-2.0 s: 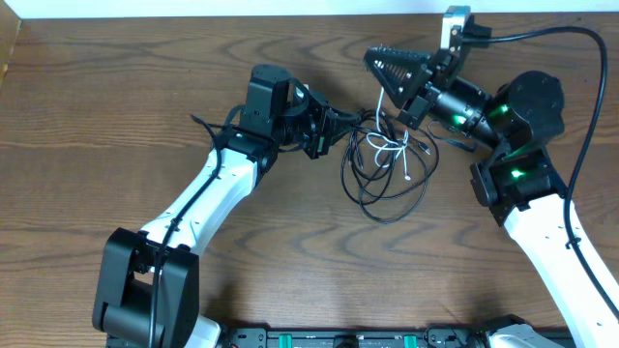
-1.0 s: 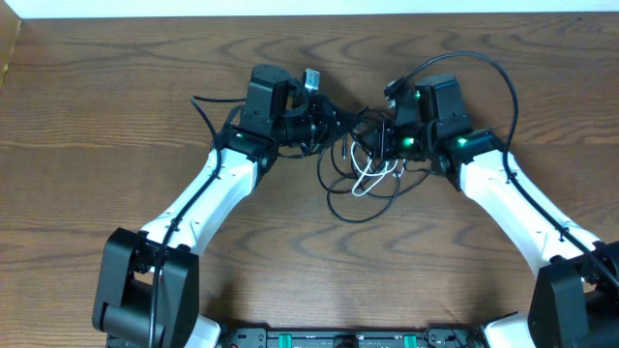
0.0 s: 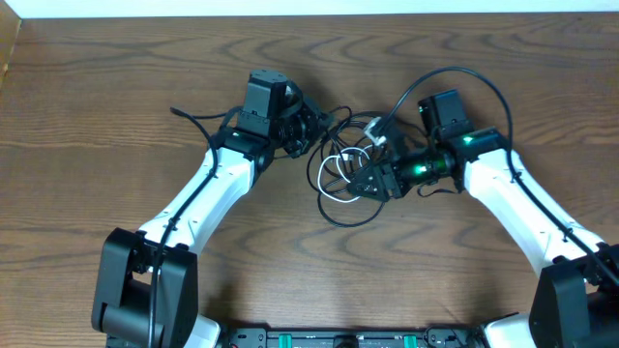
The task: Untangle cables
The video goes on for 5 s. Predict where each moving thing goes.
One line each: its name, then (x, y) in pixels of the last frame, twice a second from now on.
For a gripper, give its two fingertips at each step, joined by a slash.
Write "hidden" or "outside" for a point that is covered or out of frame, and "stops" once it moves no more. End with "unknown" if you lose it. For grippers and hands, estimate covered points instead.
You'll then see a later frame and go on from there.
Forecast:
white cable: (346, 172) (355, 164) (373, 154) (374, 153) (374, 153) (380, 148) (399, 135) (418, 122) (444, 122) (471, 125) (481, 130)
black cable with black plug: (350, 160) (351, 158) (354, 154) (355, 153) (356, 153) (358, 153) (362, 155) (367, 156) (362, 159) (354, 162) (348, 163)
black cable with silver USB plug: (359, 168) (360, 165) (363, 159) (366, 158) (368, 157) (370, 158) (375, 162) (380, 166) (390, 166) (402, 166) (410, 165)
robot's left gripper: (330, 119)/(331, 117) (320, 116)/(320, 115) (324, 120)/(324, 118) (326, 121)/(326, 119) (326, 121)/(326, 119) (324, 120)/(324, 118) (316, 120)/(316, 118) (302, 125)/(303, 123) (251, 155)/(252, 153) (202, 168)/(203, 166) (212, 169)/(221, 158)
robot's right gripper: (347, 189)/(357, 180) (321, 193)/(331, 180) (311, 190)/(325, 172) (313, 192)/(322, 179) (322, 206)/(327, 195) (326, 198)/(326, 198) (359, 148)/(359, 148) (462, 85)/(462, 85) (540, 58)/(540, 58) outside (557, 49)/(557, 49)

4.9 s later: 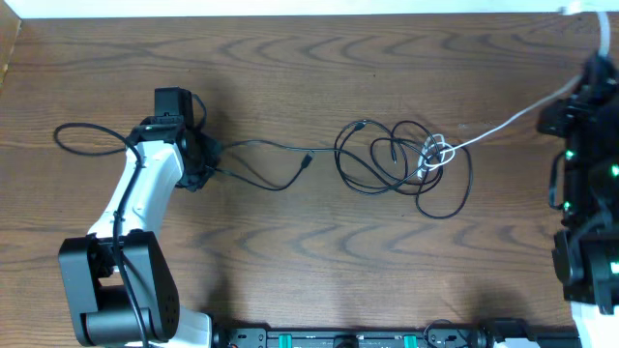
white cable: (493, 128) (458, 134) (450, 133) (447, 130) (440, 132) (434, 137) (427, 143) (426, 166) (407, 183) (397, 189) (396, 189)
black cable with black plug: (348, 164) (349, 164) (361, 164) (368, 164) (363, 165) (356, 165) (348, 166) stops
black cable with silver USB plug: (411, 166) (409, 164) (409, 164) (407, 166) (401, 167) (391, 166) (381, 165) stops
robot's left gripper: (209, 168)/(211, 165) (223, 156)/(248, 130) (296, 145)/(327, 139) (342, 140)/(375, 139) (374, 158)/(393, 145) (395, 157)/(396, 156) (371, 139)/(372, 137) (370, 138)/(370, 137) (367, 140)/(368, 139) (366, 142)/(367, 141) (370, 145)/(371, 144)
robot's right gripper: (584, 51)/(584, 51) (504, 52)/(504, 52) (499, 42)/(499, 42) (480, 34)/(480, 34) (454, 56)/(454, 56) (447, 65)/(447, 65) (471, 76)/(471, 76) (472, 104)/(494, 111) (437, 152)/(445, 156) (403, 168)/(409, 174) (386, 169)/(397, 179)

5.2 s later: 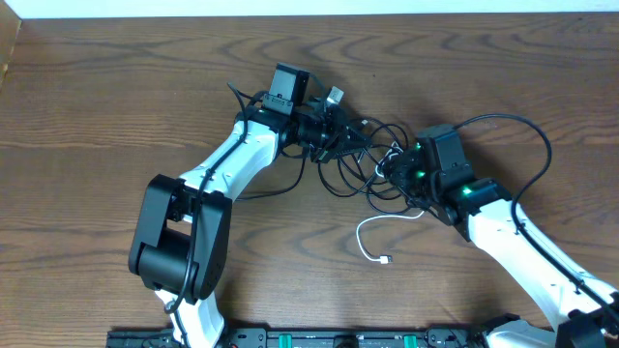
white cable: (396, 189) (402, 166) (408, 143) (404, 130) (395, 123) (388, 119) (387, 120) (398, 115) (426, 101) (453, 92) (479, 88)
black cable with black plug: (346, 168) (351, 163) (356, 157) (344, 157) (321, 160) (297, 164) (272, 169) (257, 171) stops
black cable with silver USB plug: (378, 168) (388, 155) (398, 142) (403, 145) (405, 157) (397, 164) (375, 163) (358, 161) (348, 156) (342, 155) (337, 155)
robot's left gripper: (370, 145)/(371, 144) (369, 144)/(370, 143) (364, 140)/(365, 139) (350, 151)/(351, 150) (297, 155)/(299, 154) (213, 163)/(214, 162) (162, 188)/(163, 186) (140, 198)/(140, 197) (135, 202)/(136, 200) (132, 204)/(132, 202) (129, 206)/(129, 204)
robot's right gripper: (384, 166)/(395, 177) (383, 161)/(383, 161) (396, 133)/(396, 133) (450, 109)/(450, 109) (449, 91)/(449, 91) (431, 87)/(431, 87) (440, 86)/(440, 86) (512, 61)/(512, 61) outside outside outside

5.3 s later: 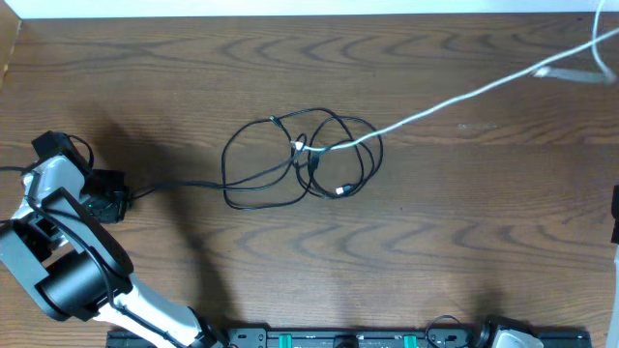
white cable: (495, 85) (467, 122) (443, 152) (434, 155) (424, 158) (421, 160) (422, 160) (421, 161) (417, 162) (412, 147) (409, 121)
black cable with silver USB plug: (335, 155) (335, 155) (335, 156) (335, 156) (335, 156) (335, 156) (335, 156) (335, 156) (335, 156) (330, 162) (323, 174)
robot's left gripper: (128, 206)/(128, 204) (148, 190)/(149, 183) (142, 167)/(152, 127) (232, 138)/(233, 137) (293, 146)/(295, 146) (302, 129)/(327, 123) (302, 132)/(327, 118) (325, 150)/(344, 121) (313, 148)/(324, 114) (319, 145)/(319, 143) (298, 167)/(298, 165)
robot's right gripper: outside (550, 67)/(550, 67) (467, 103)/(467, 103) (452, 106)/(452, 106) (446, 115)/(446, 115) (445, 119)/(445, 119) (445, 121)/(445, 121) (445, 123)/(445, 123) (442, 124)/(442, 124) (422, 117)/(422, 117) (429, 67)/(429, 67)

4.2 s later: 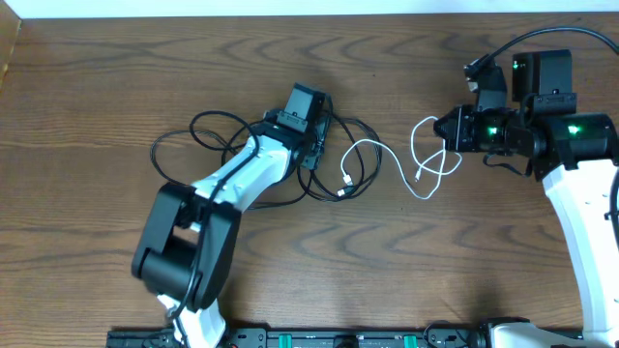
white cable: (414, 162) (411, 137) (421, 120) (490, 129) (562, 116) (595, 172) (603, 176) (604, 166) (605, 157) (599, 125) hidden
black cable with silver USB plug: (335, 156) (327, 167) (321, 176) stops
robot's left gripper: (316, 147)/(321, 130) (314, 153)/(315, 152) (293, 170)/(294, 168) stops
robot's right gripper: (435, 126)/(435, 126) (406, 101)/(406, 101) (477, 61)/(477, 61) (550, 69)/(550, 69) outside outside (596, 158)/(612, 179) (577, 153)/(604, 184) (587, 105)/(617, 130) (576, 62)/(585, 93) (613, 57)/outside

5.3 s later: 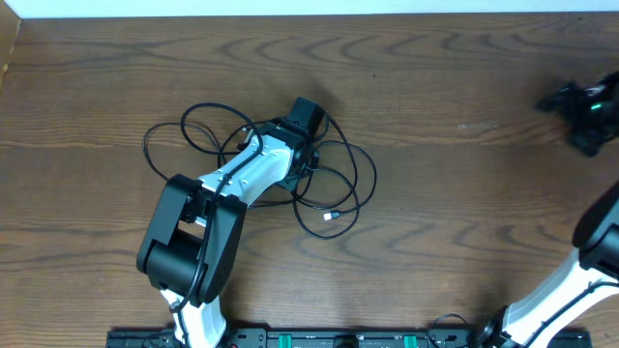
black cable with silver USB plug: (321, 177) (319, 177) (318, 177) (317, 177) (313, 178) (313, 167) (315, 159) (308, 174) (308, 174) (308, 174) (312, 169)
robot's left gripper: (290, 169)/(291, 168) (298, 153)/(302, 149) (226, 147)/(247, 132) (189, 163)/(207, 146) (193, 165)/(211, 149) (210, 165)/(232, 142) (225, 165)/(248, 139) (256, 171)/(263, 160) (260, 177)/(271, 155) (258, 175)/(266, 153) (263, 172)/(264, 170)
robot's right gripper: (533, 106)/(562, 138) (437, 123)/(470, 141) (360, 140)/(394, 139) (315, 156)/(348, 141) (337, 180)/(337, 180) (331, 150)/(331, 150) (342, 144)/(342, 144) (304, 170)/(304, 170) stops

